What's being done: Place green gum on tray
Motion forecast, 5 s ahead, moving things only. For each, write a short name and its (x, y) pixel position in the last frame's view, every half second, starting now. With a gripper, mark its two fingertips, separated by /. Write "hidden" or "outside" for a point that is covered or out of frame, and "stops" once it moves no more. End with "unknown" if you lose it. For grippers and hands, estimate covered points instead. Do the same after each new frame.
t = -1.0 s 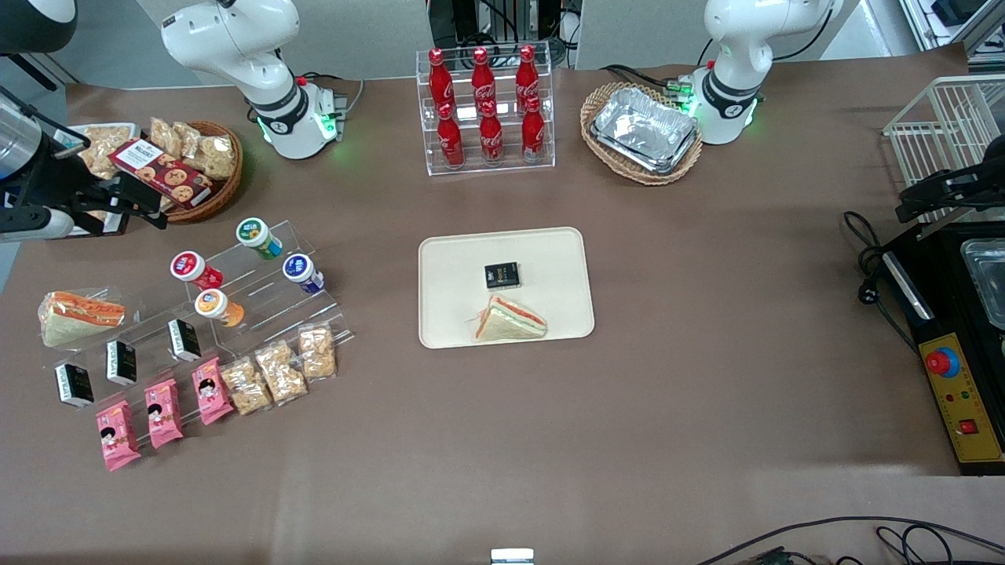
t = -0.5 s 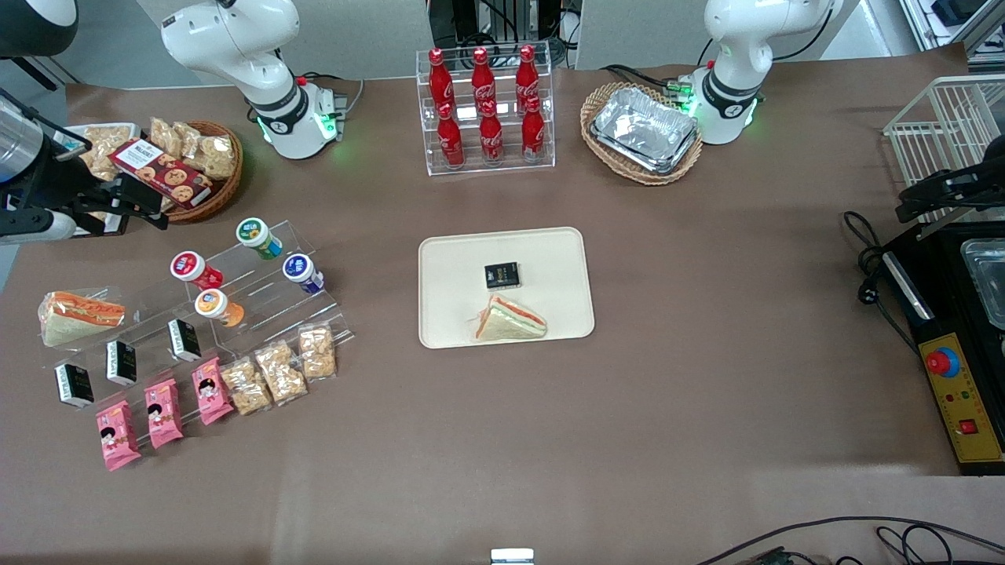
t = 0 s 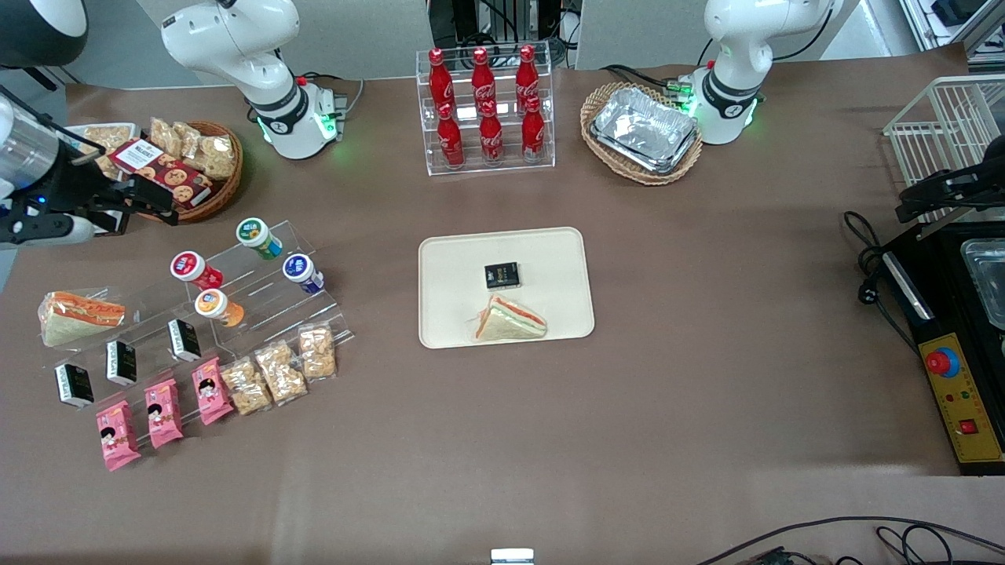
green gum bottle: (259, 239) (259, 239) (259, 239) (259, 239) (260, 239) (262, 240) (257, 240) (241, 241) (258, 246) (334, 260) hidden
gripper: (122, 226)/(177, 220) (172, 222)/(223, 217) (205, 233)/(252, 228) (223, 235)/(267, 231) (232, 238)/(275, 234) (237, 238)/(279, 233) (245, 240)/(272, 237) (225, 240)/(253, 236) (232, 240)/(262, 237) (322, 250)/(351, 252) (389, 265)/(415, 267)

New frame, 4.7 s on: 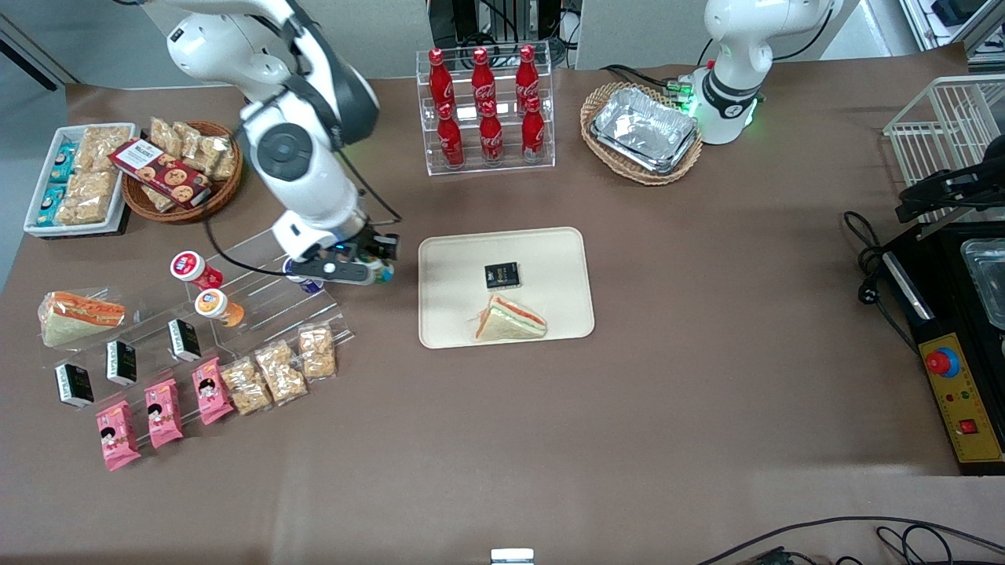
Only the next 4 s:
green gum bottle: (377, 270) hidden hidden hidden hidden hidden (444, 281) stops
gripper: (361, 260)/(389, 262) (404, 269)/(430, 272) (424, 270)/(449, 271) (431, 276)/(456, 278) (436, 276)/(460, 278) (431, 279)/(469, 282) (377, 312)/(419, 317) (285, 305)/(329, 310) (162, 282)/(209, 288)

